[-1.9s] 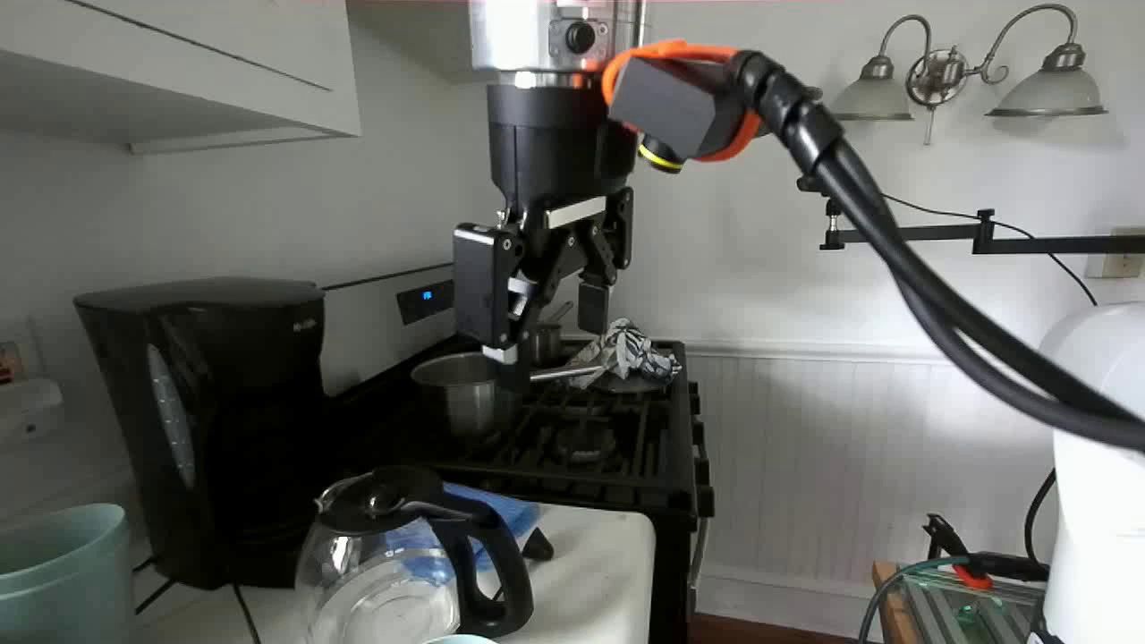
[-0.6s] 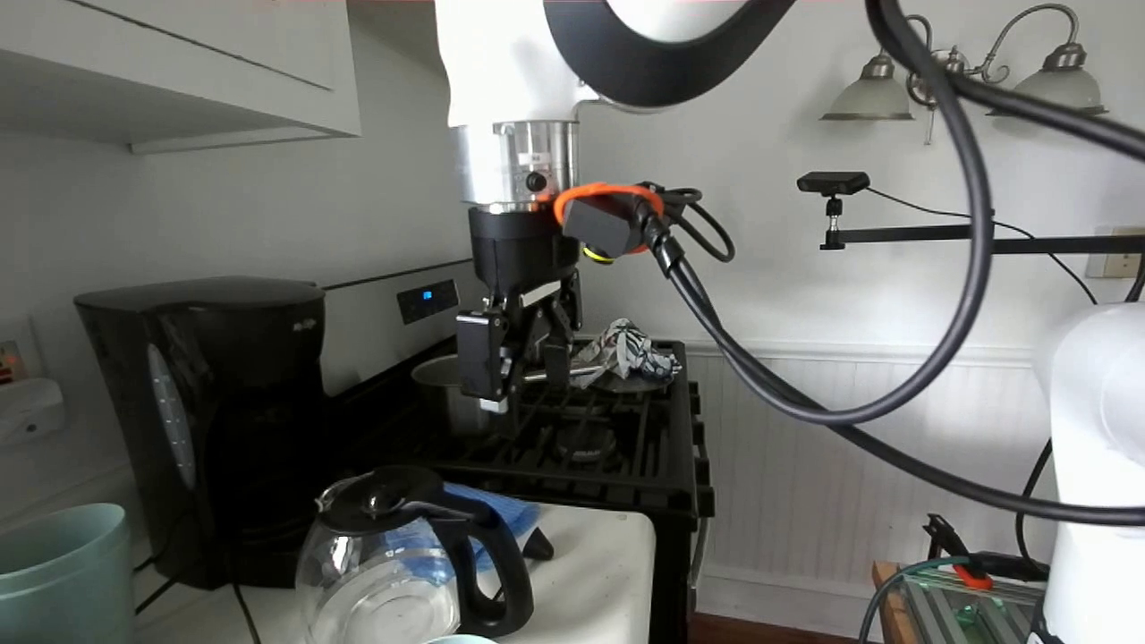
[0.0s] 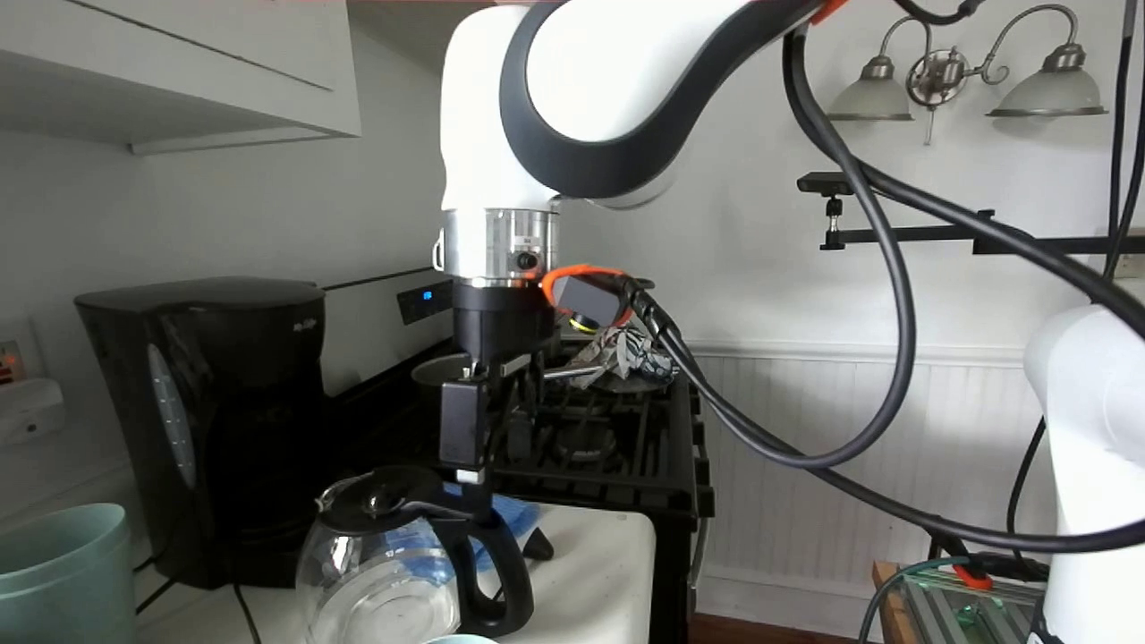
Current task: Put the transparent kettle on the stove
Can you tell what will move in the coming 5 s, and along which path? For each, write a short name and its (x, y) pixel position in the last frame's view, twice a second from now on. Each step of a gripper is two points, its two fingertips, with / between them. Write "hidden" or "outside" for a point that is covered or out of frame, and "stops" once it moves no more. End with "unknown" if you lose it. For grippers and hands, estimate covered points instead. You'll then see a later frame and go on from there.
gripper: (519, 459)/(479, 507) (525, 505)/(491, 552) (523, 540)/(492, 580) (513, 552)/(486, 584) (505, 552)/(479, 581) (498, 525)/(456, 565) (483, 543)/(462, 565) (481, 547)/(465, 562) (486, 541)/(465, 562) (505, 545)/(471, 575) (495, 562)/(485, 570)

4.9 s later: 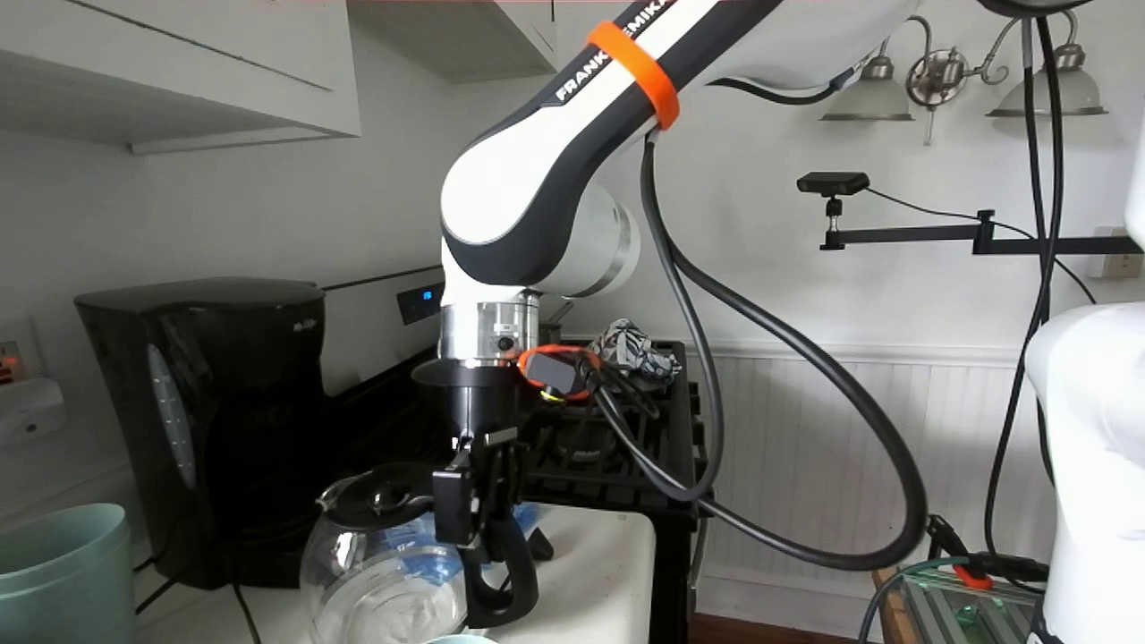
transparent glass kettle with black handle: (408, 558) (412, 552) (423, 543) (431, 532) (434, 522) (450, 507) (483, 483) (516, 459) (547, 441) (576, 430) (604, 418)
gripper: (498, 558)/(482, 573) (491, 567)/(491, 567) (497, 552)/(497, 552) (498, 540)/(498, 540) (490, 534)/(490, 534) (500, 534)/(500, 534) (532, 515)/(532, 515) (547, 483)/(547, 483) (571, 463)/(571, 463) (599, 450)/(599, 450) (616, 438)/(616, 438)

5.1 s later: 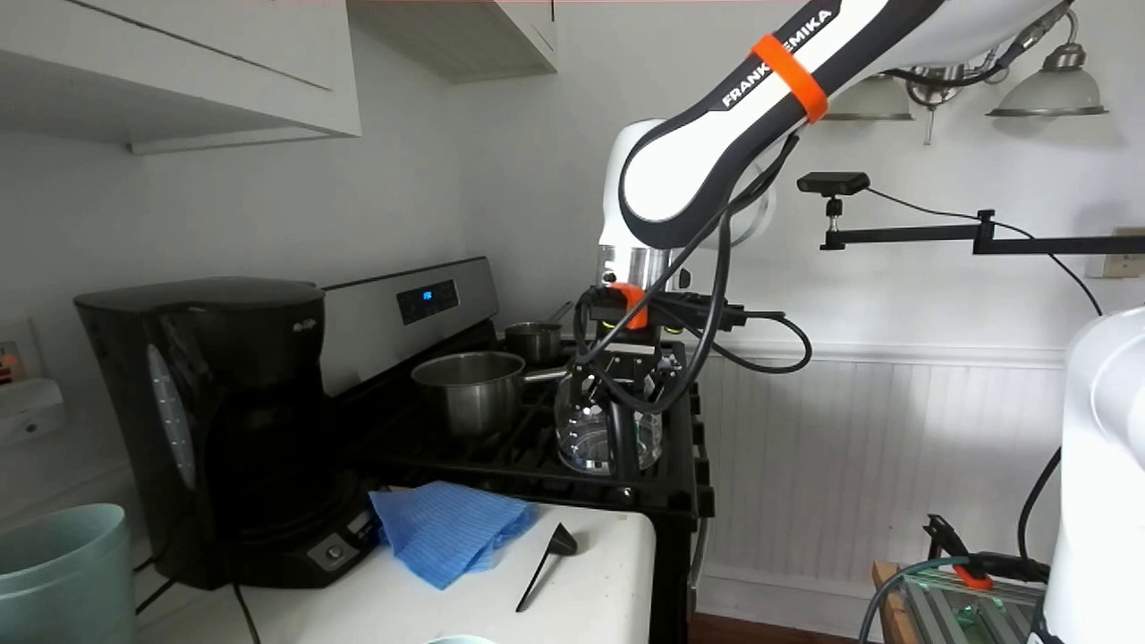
transparent glass kettle with black handle: (608, 417) (614, 405) (619, 395) (619, 388) (615, 385) (612, 385) (617, 385) (622, 385) (637, 386) stops
gripper: (618, 436)/(618, 436) (623, 422)/(623, 422) (625, 412)/(625, 412) (624, 405)/(624, 405) (620, 403)/(620, 403) (618, 403)/(618, 403) (617, 406)/(617, 406) (623, 402)/(597, 397) (635, 394)/(581, 385) (621, 416)/(574, 407) (627, 411)/(569, 401)

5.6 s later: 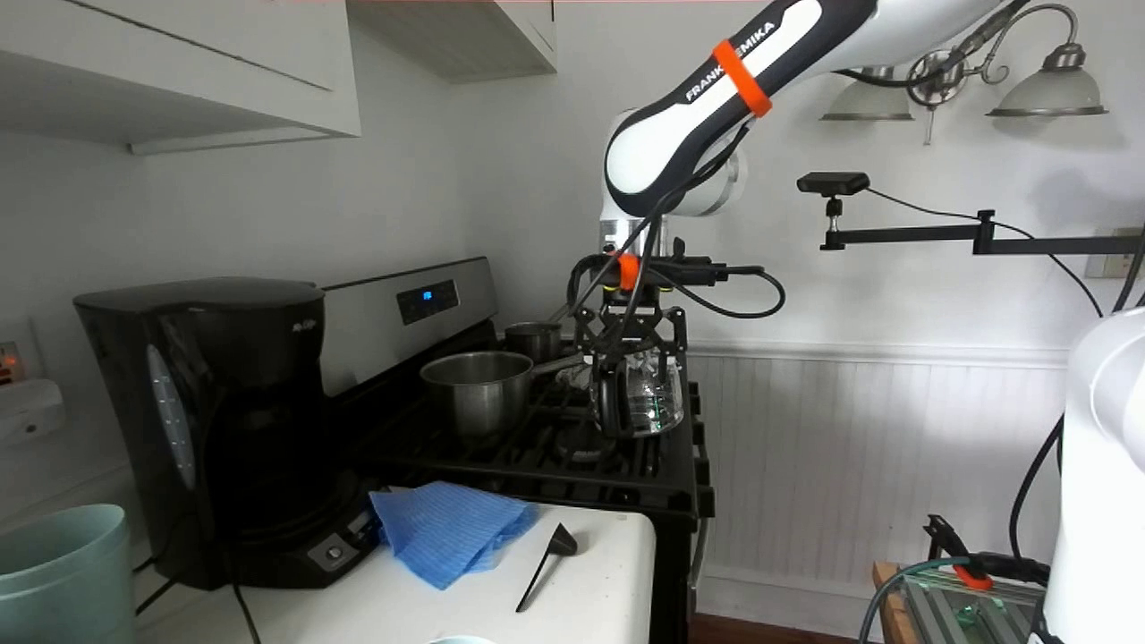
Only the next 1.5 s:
gripper: (659, 382)/(598, 382) (690, 319)/(628, 328) (684, 261)/(621, 276) (666, 223)/(600, 238)

